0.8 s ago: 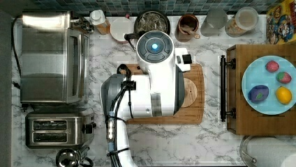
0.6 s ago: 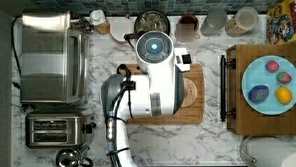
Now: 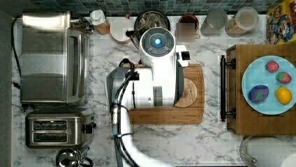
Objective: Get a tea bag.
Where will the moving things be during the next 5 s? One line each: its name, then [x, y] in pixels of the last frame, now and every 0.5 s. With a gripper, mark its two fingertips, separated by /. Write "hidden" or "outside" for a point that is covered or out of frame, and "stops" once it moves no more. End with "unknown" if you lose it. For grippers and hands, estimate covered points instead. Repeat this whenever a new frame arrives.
gripper: [160, 73]/[157, 71] [164, 57]/[160, 54] [171, 52]/[154, 41] [171, 49]/[151, 38] [166, 35]/[148, 25] [166, 32]/[148, 21] [163, 31]/[152, 25] [155, 29]/[151, 27] [157, 31]/[153, 29] [159, 36]/[156, 34] [160, 48]/[156, 46]

